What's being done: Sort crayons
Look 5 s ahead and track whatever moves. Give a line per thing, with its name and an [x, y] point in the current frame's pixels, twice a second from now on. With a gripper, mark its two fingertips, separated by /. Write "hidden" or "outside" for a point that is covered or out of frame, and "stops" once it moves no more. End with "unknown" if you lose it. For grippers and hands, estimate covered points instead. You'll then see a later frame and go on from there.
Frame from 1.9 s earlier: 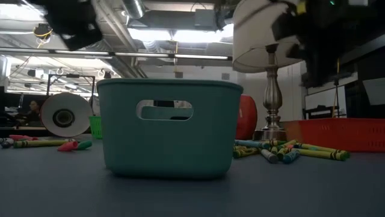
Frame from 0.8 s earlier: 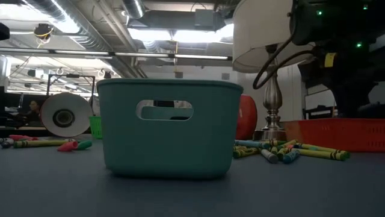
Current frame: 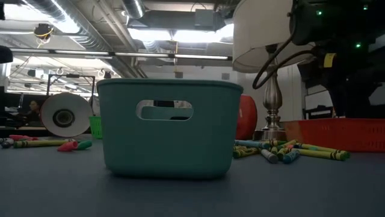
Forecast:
tan crayon: hidden hidden hidden hidden hidden hidden [170, 77] [192, 80] [189, 86] hidden hidden
robot's left gripper: outside outside outside outside outside [64, 91]/[63, 90] [171, 80]/[171, 80] [190, 83]/[191, 83] stops
robot's right gripper: [346, 120]/[338, 116] [346, 120]/[338, 116] [346, 120]/[338, 116] [348, 119]/[339, 116] [331, 90]/[324, 90] [293, 72]/[287, 75] [289, 70]/[282, 72] [288, 69]/[282, 72] [285, 79]/[278, 81] [288, 116]/[278, 114] [292, 143]/[281, 139]

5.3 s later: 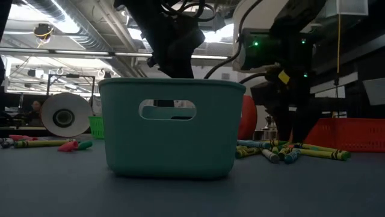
yellow-green crayon: [280, 143] [280, 142] [280, 141] [284, 129] [294, 102] [332, 84] hidden hidden hidden hidden hidden
robot's left gripper: [189, 86]/[192, 85] [189, 86]/[192, 85] [188, 86]/[192, 85] [189, 85]/[192, 85] [189, 84]/[193, 84] [190, 82]/[194, 81] [191, 78]/[194, 78] [177, 81]/[178, 79] [119, 86]/[117, 83] [79, 110]/[78, 111] [73, 140]/[73, 142]
robot's right gripper: [293, 149]/[282, 145] [291, 148]/[287, 146] [297, 147]/[294, 146] [287, 132]/[284, 131] [303, 102]/[300, 102] [360, 89]/[354, 89] outside outside outside outside outside

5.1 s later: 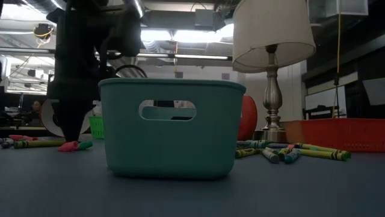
yellow-green crayon: [44, 143] [44, 143] [47, 142] [115, 94] [184, 46] [198, 32] [213, 17] [222, 7] [224, 5] [225, 4] [280, 11]
robot's left gripper: [72, 143]/[73, 145] [72, 148]/[72, 149] [77, 144]/[77, 144] [111, 107]/[111, 107] [206, 31]/[206, 30] outside outside outside outside outside outside
robot's right gripper: outside outside outside [331, 52]/[319, 50] [277, 60]/[272, 60] [239, 35]/[235, 44] [227, 6]/[223, 18] outside outside outside [249, 3]/[247, 5]

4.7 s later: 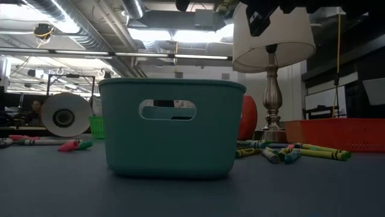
yellow-green crayon: [225, 4] [317, 15] [373, 21] hidden hidden hidden hidden hidden hidden hidden hidden
robot's left gripper: outside outside outside [174, 32]/[174, 22] [105, 76]/[103, 72] [85, 112]/[83, 112] [63, 145]/[61, 146] [65, 148]/[64, 150] [67, 149]/[67, 149] [95, 133]/[95, 133] [132, 93]/[132, 92]
robot's right gripper: outside [294, 16]/[291, 20] outside outside outside outside outside outside [311, 28]/[304, 41] [288, 40]/[284, 49] [285, 65]/[282, 71]

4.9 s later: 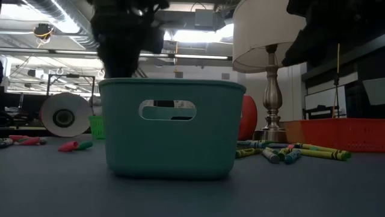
dark blue crayon: [283, 145] [283, 145] [283, 145] [283, 145] [283, 145] [283, 145] [283, 145] [282, 145] [281, 144] [284, 126] [297, 96]
robot's left gripper: [128, 100]/[128, 99] [145, 88]/[145, 88] [138, 94]/[139, 94] [137, 94]/[139, 95] [141, 93]/[144, 94] [143, 93]/[146, 93] [149, 91]/[151, 91] [151, 84]/[152, 82] [137, 74]/[138, 71] [103, 66]/[102, 62] [49, 64]/[46, 60]
robot's right gripper: [285, 58]/[282, 65] [285, 83]/[282, 88] [274, 88]/[272, 91] [261, 99]/[261, 101] [258, 131]/[258, 129] [263, 143]/[262, 140] [265, 150]/[264, 148] [266, 149]/[265, 149] [266, 148]/[266, 148] [275, 130]/[275, 130] [289, 100]/[288, 100]

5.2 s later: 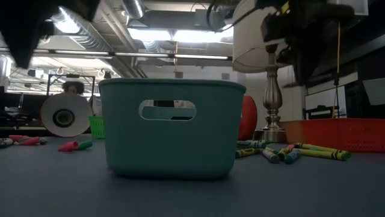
dark blue crayon: [304, 83] [334, 91] [351, 96] hidden hidden hidden hidden hidden hidden hidden hidden
dark crayon: hidden hidden hidden hidden hidden hidden hidden hidden hidden [79, 72] [131, 48]
brown crayon: hidden hidden hidden hidden hidden hidden hidden [5, 146] [18, 149] [26, 150] [26, 150]
light blue crayon: [5, 142] [5, 142] [5, 142] [5, 142] [5, 142] [5, 142] [5, 141] [5, 141] [9, 141] [13, 142] [13, 142]
robot's left gripper: [23, 70]/[20, 67] outside outside outside outside outside outside outside outside [27, 101]/[27, 101] [129, 47]/[129, 47]
robot's right gripper: [300, 84]/[299, 85] [321, 78]/[320, 78] [357, 114]/[356, 114] [363, 121]/[362, 121] [364, 121]/[363, 121] [366, 121]/[358, 121] [367, 121]/[357, 120] [367, 121]/[358, 120] [367, 120]/[357, 120] [305, 86]/[299, 91] [243, 15]/[239, 27]

